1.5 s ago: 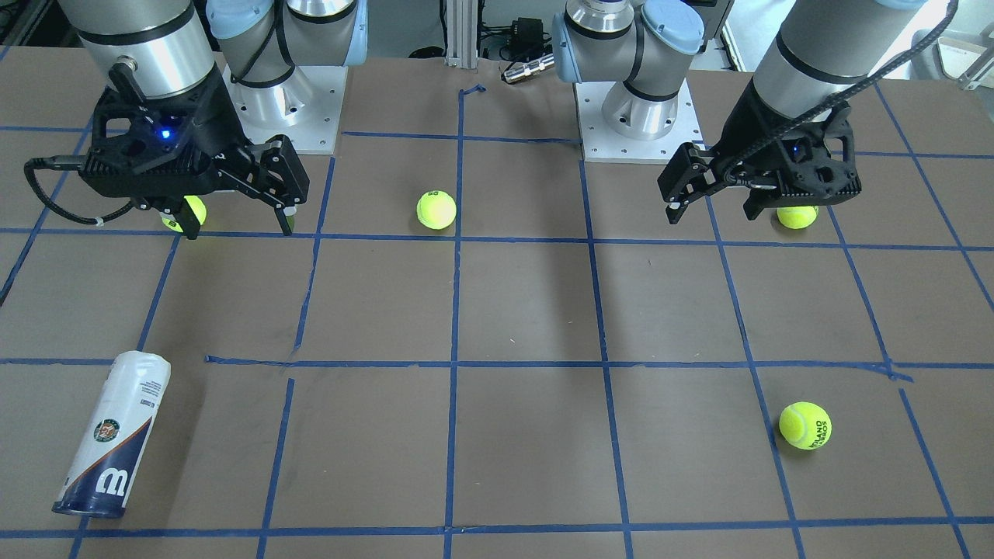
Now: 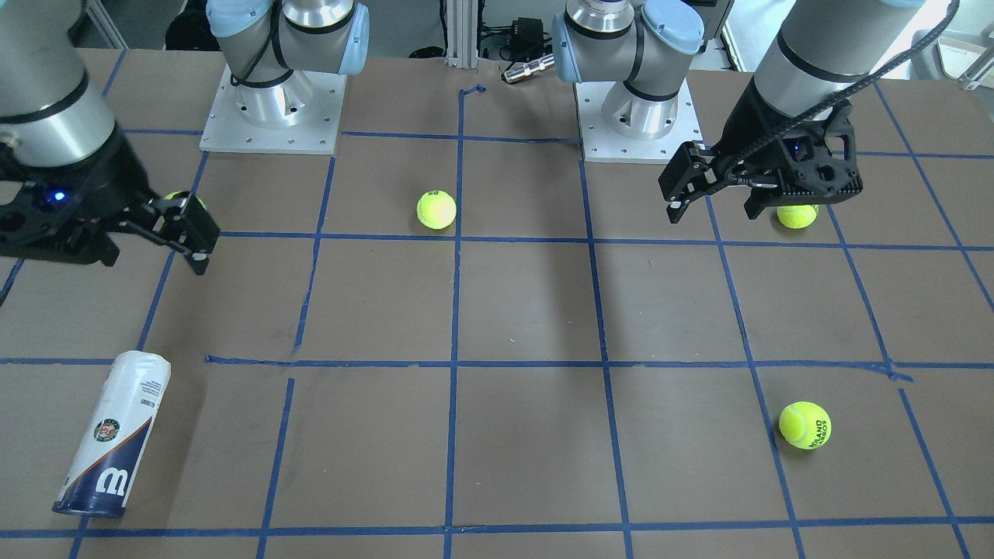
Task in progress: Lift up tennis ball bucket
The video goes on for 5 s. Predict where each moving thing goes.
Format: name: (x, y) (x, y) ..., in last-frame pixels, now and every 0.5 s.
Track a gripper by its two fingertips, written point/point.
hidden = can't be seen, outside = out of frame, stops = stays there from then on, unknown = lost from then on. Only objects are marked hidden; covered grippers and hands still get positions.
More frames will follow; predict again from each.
white and blue tennis ball can: (113, 433) (113, 433) (113, 433) (113, 433) (113, 433) (113, 433) (113, 433) (113, 433) (115, 433) (118, 433) (197, 427)
robot's right gripper: (200, 272)/(117, 263) (124, 386)/(50, 370) (106, 443)/(40, 429) (123, 454)/(61, 441) (142, 449)/(79, 443) (150, 448)/(89, 443) (155, 447)/(94, 443) (157, 447)/(97, 443) (154, 446)/(101, 443) (155, 446)/(105, 444) (211, 440)/(153, 447)

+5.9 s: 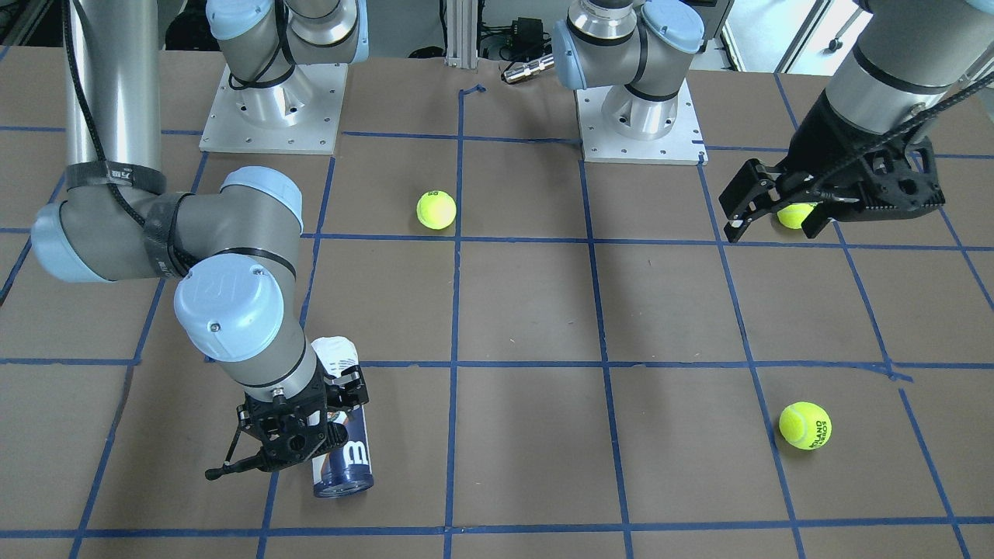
white and blue tennis ball can: (339, 416) (358, 409) (377, 402) (392, 398) (392, 398) (395, 398) (402, 400) (423, 392) (463, 374) (502, 355) (517, 354)
robot's left gripper: (802, 233)/(731, 238) (809, 235)/(738, 240) (808, 236)/(737, 241) (806, 238)/(736, 243) (806, 238)/(736, 243) (807, 237)/(737, 242) (807, 237)/(736, 242) (807, 238)/(736, 243) (812, 241)/(741, 246) (825, 247)/(755, 253) (829, 248)/(759, 255)
robot's right gripper: (350, 414)/(299, 432) (380, 405)/(320, 429) (403, 399)/(348, 424) (421, 392)/(367, 417) (423, 392)/(370, 417) (420, 394)/(372, 417) (416, 399)/(381, 416) (457, 394)/(431, 413) (507, 369)/(493, 395) (524, 353)/(522, 377) (525, 351)/(527, 371)

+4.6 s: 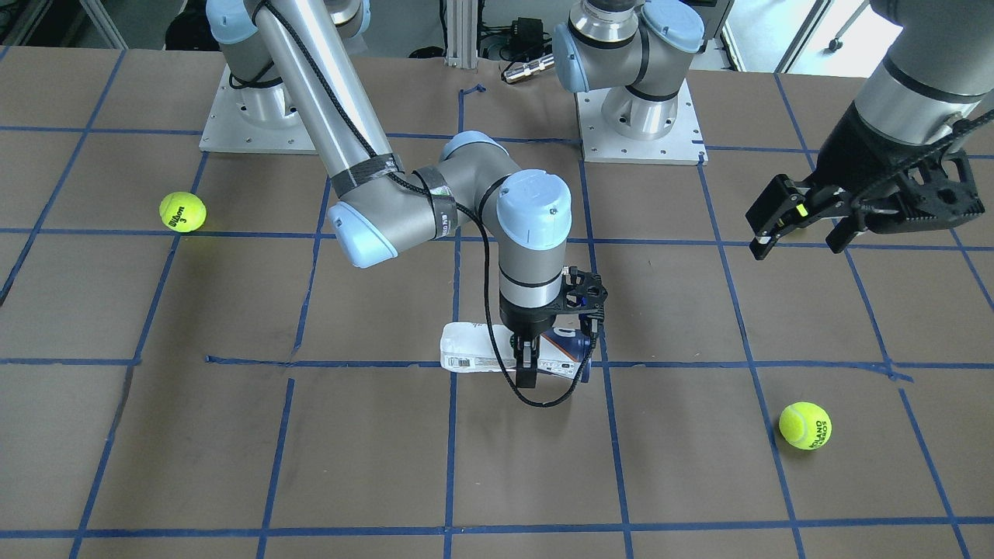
white and blue tennis ball can: (514, 349) (518, 356) (522, 363) stops
robot's left gripper: (827, 248)/(757, 255) (828, 249)/(759, 256) (827, 250)/(757, 257) (827, 250)/(757, 257) (823, 253)/(754, 260) (787, 274)/(724, 277) (725, 326)/(671, 324) (675, 351)/(628, 345) (635, 359)/(594, 354) (608, 363)/(566, 357) (598, 362)/(556, 356)
robot's right gripper: (525, 352)/(524, 373) (525, 351)/(527, 372) (526, 339)/(529, 384) (529, 336)/(533, 385) (529, 322)/(531, 373) (460, 305)/(437, 362) (387, 252)/(329, 301) (337, 208)/(256, 235) (306, 181)/(223, 189) (289, 179)/(204, 183) (287, 178)/(202, 182)

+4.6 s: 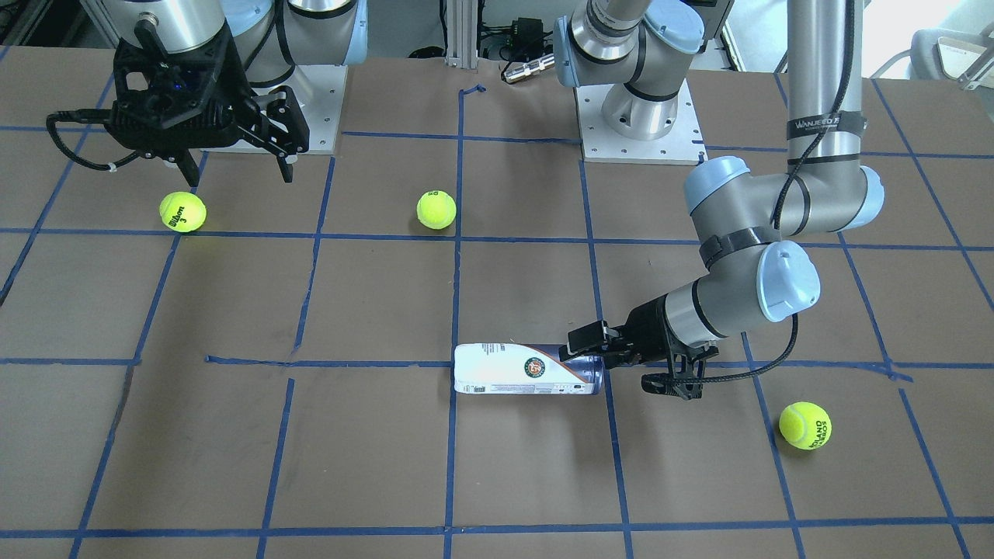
white and blue tennis ball can: (527, 370) (525, 370) (523, 370) (530, 374) (562, 390) (595, 405) (611, 408) (602, 410) (592, 406) stops
robot's left gripper: (603, 362)/(561, 356) (597, 363)/(555, 356) (584, 363)/(556, 359) (573, 365)/(571, 365) (586, 382)/(586, 382) (611, 384)/(611, 384) (616, 388)/(616, 388) (587, 390)/(587, 390) (577, 390)/(566, 390) (605, 380)/(541, 384) (633, 354)/(555, 359)

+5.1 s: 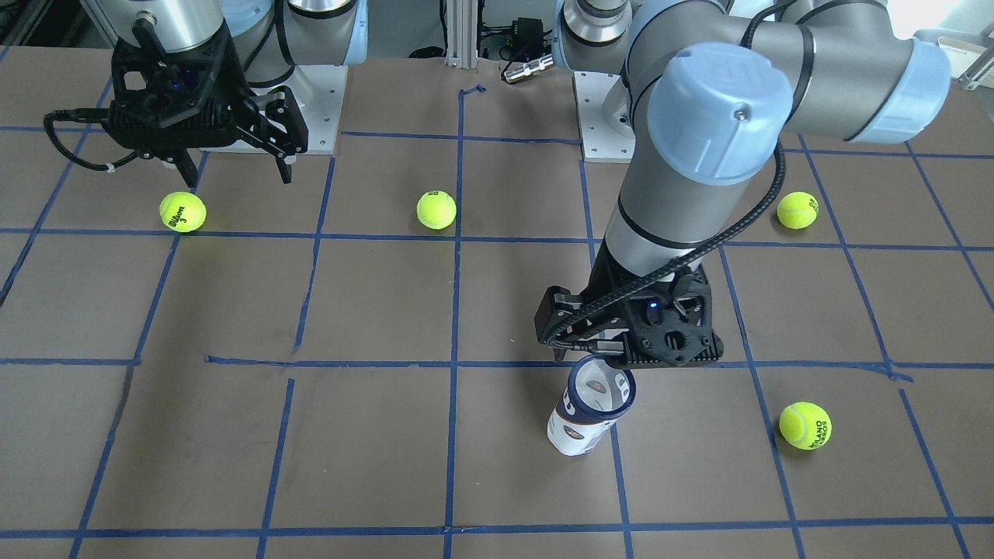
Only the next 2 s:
robot's left gripper: (641, 351)/(562, 356) (738, 307)/(658, 312) (769, 266)/(693, 273) (765, 249)/(690, 255) (763, 246)/(688, 250)
robot's right gripper: (286, 179)/(201, 183) (285, 179)/(199, 182) (276, 155)/(185, 158) (242, 193)/(146, 196) (239, 199)/(143, 201)

